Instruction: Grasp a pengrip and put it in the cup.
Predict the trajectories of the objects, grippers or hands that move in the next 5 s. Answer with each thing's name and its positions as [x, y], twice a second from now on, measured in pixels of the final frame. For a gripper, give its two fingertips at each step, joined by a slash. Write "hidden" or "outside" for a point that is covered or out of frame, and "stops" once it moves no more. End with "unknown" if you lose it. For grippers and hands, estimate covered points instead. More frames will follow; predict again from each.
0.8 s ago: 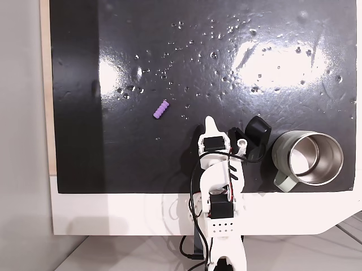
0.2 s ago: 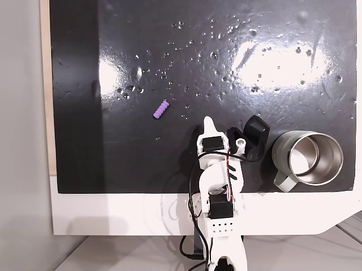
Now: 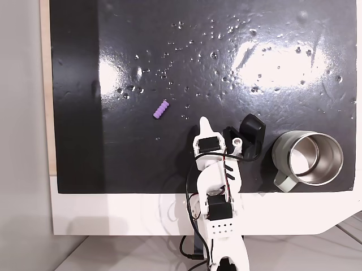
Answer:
purple pen grip: [161, 110] [161, 110] hidden hidden hidden hidden hidden hidden hidden hidden [311, 152]
gripper: [207, 118]/[207, 118] [196, 112]/[196, 112] [167, 114]/[167, 114] [159, 114]/[147, 105] [168, 112]/[153, 102] [169, 114]/[155, 104] [168, 116]/[167, 115] [199, 122]/[198, 121] [300, 149]/[300, 148] [340, 171]/[340, 170] [341, 171]/[349, 139]

